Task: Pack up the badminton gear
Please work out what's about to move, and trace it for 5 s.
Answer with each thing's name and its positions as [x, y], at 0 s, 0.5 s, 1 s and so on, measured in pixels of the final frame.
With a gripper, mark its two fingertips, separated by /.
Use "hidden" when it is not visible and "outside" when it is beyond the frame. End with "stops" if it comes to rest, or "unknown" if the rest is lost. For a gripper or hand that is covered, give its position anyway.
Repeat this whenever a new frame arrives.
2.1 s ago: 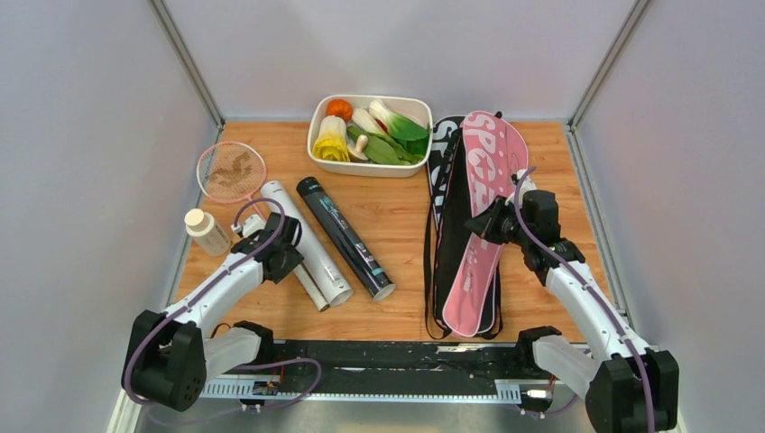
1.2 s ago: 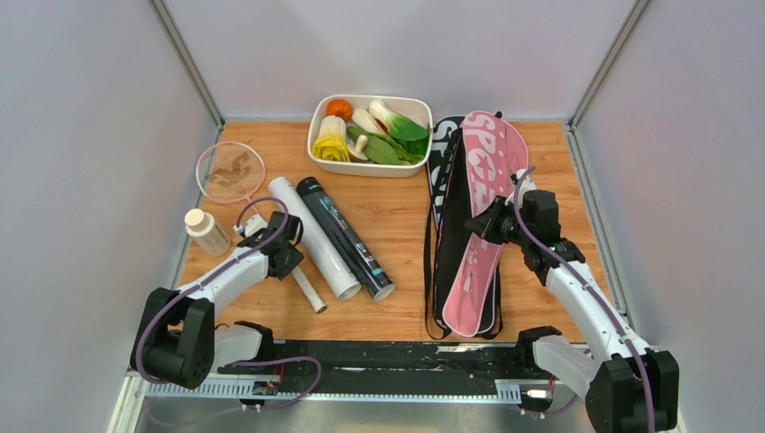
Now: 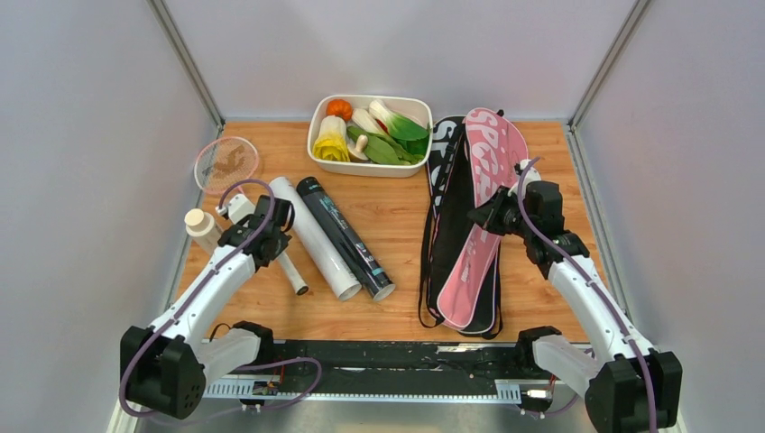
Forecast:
pink badminton racket: [250, 209] [252, 218] [253, 227] [255, 235] [254, 236] [253, 232] [249, 217] [240, 190] [254, 170] [281, 179] [313, 198]
robot's left gripper: [274, 244]/[274, 244] [270, 240]/[270, 240] [282, 271]/[282, 271] [282, 289]/[294, 277] [283, 294]/[294, 281] [289, 285]/[289, 285] [280, 245]/[280, 245] [265, 227]/[267, 225] [266, 215]/[268, 213] [291, 233]/[294, 232] [296, 255]/[299, 255]

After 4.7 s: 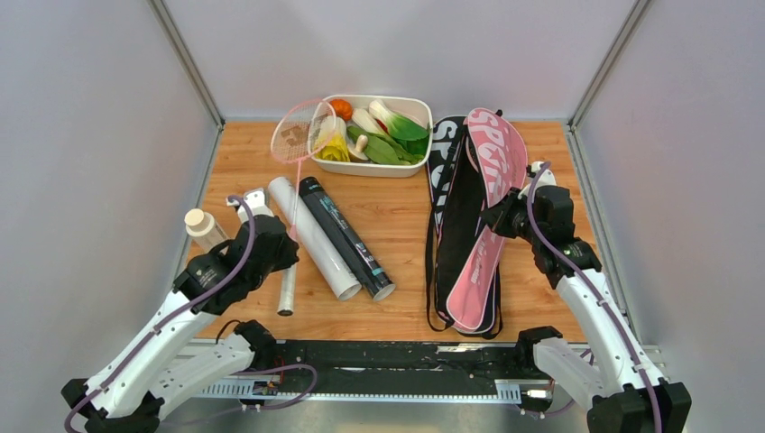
pink badminton racket: [298, 194] [327, 202] [390, 216] [420, 214] [449, 212] [473, 207] [476, 207] [472, 206] [462, 206] stops
robot's left gripper: [291, 245]/[294, 244] [305, 255]/[308, 255] [346, 269]/[349, 270] [366, 276]/[369, 277] [401, 266]/[404, 267] [442, 258]/[445, 260] [443, 255]/[446, 257] [455, 255]/[458, 256] [462, 255]/[462, 255] [460, 257]/[465, 257] [433, 252]/[452, 254]
robot's right gripper: [483, 213]/[483, 213] [486, 210]/[486, 210] [489, 205]/[489, 205] [488, 205]/[488, 205] [485, 206]/[485, 206] [475, 213]/[475, 213] [463, 216]/[464, 216] stops

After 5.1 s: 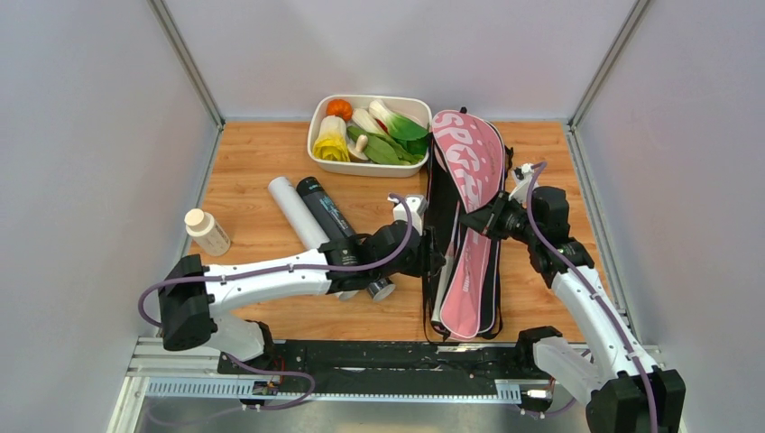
robot's left gripper: [430, 257]/[444, 259] [444, 289]/[450, 290] [466, 296]/[468, 297] [446, 286]/[456, 287] [417, 295]/[433, 299] [443, 309]/[452, 309] [451, 306]/[452, 306] [463, 303]/[466, 304] [447, 290]/[455, 291] [435, 283]/[444, 284] [459, 300]/[464, 301]

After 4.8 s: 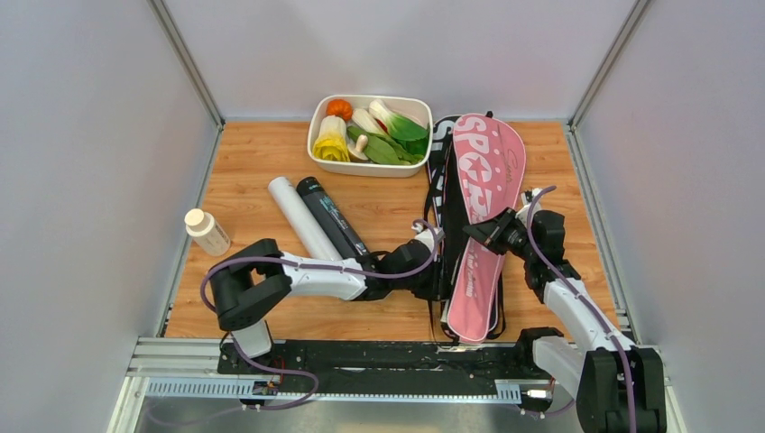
robot's left gripper: [448, 294]/[455, 295] [463, 301]/[467, 301] [444, 292]/[451, 293] [423, 273]/[434, 273] [389, 222]/[406, 224] [329, 226]/[345, 227] [328, 228]/[345, 229] [333, 229]/[350, 230] stops
robot's right gripper: [464, 227]/[464, 227] [464, 230]/[464, 230] [464, 234]/[465, 234] [461, 238]/[467, 243] [437, 215]/[464, 218] [439, 217]/[461, 215] [446, 218]/[457, 216] [445, 219]/[459, 217] stops

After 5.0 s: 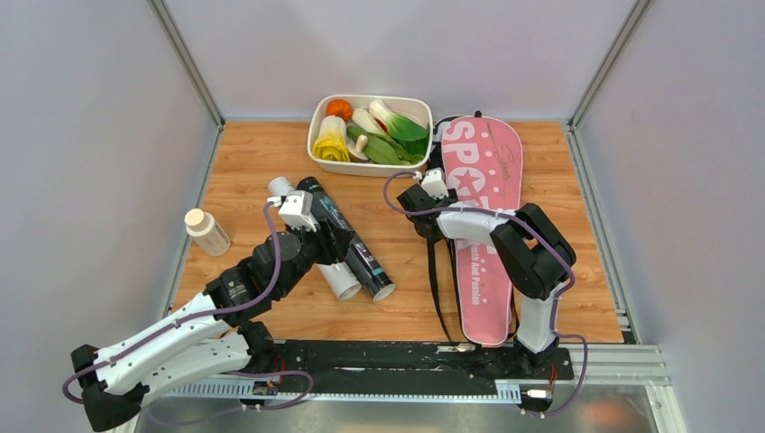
pink racket bag: [482, 224] [482, 224] [485, 220] [489, 212] [488, 194] [462, 181] [425, 202] [428, 222] [426, 226] [424, 235] [426, 239]
robot's left gripper: [338, 229]/[354, 230] [338, 228]/[354, 230] [338, 228]/[354, 230] [349, 224]/[366, 226] [335, 184]/[354, 183] [298, 156]/[317, 149] [279, 139]/[295, 127] [298, 168]/[308, 150] [309, 168]/[317, 148] [317, 172]/[325, 153] [323, 174]/[326, 164]
robot's right gripper: [450, 220]/[464, 216] [451, 219]/[463, 216] [459, 212]/[459, 212] [480, 192]/[481, 191] [492, 164]/[492, 164] [464, 160]/[464, 160] [437, 186]/[438, 185] [440, 209]/[440, 208] [437, 215]/[437, 215] [430, 225]/[430, 225] [429, 227]/[429, 226]

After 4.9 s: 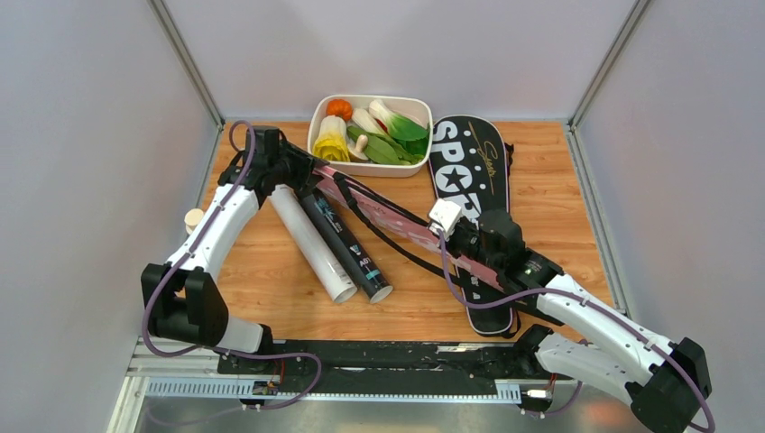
pink racket bag: [426, 238] [430, 244] [430, 244] [430, 244] [430, 244] [431, 243] [434, 245] stops
robot's left gripper: [322, 175]/[326, 163] [327, 170]/[327, 170] [326, 172]/[326, 172] [326, 173]/[326, 173] [326, 174]/[326, 174] [325, 175]/[325, 175] [329, 179]/[329, 179] stops
robot's right gripper: [429, 227]/[429, 226] [419, 220]/[435, 201] [361, 244]/[375, 225] [381, 263]/[396, 247] [403, 268]/[403, 268] [422, 219]/[422, 219] [449, 185]/[450, 184] [416, 167]/[419, 166] [401, 184]/[419, 180] [383, 166]/[404, 164] [368, 181]/[387, 179]

